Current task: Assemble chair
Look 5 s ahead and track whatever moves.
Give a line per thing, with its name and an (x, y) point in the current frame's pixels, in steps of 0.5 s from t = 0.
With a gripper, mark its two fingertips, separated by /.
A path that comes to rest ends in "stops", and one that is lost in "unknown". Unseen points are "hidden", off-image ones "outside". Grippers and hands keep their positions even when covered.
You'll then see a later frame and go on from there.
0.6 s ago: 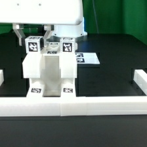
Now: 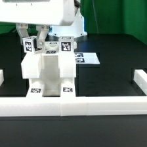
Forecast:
white cube nut with tags: (33, 45) (34, 45) (35, 45) (36, 45) (36, 45) (36, 45) (36, 45) (36, 45) (32, 45) (33, 45) (35, 45)
gripper: (28, 45)/(38, 46) (34, 45)/(36, 47) (39, 46)/(37, 49) (35, 45)/(41, 50) (25, 43)/(47, 46) (20, 43)/(48, 45) (23, 44)/(48, 46) (30, 45)/(42, 46) (28, 44)/(33, 47) (32, 44)/(32, 47) (35, 44)/(31, 47)

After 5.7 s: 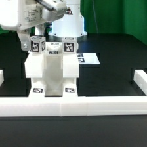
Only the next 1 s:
gripper: (37, 44)/(30, 48) (31, 42)/(35, 48) (53, 20)/(66, 20)

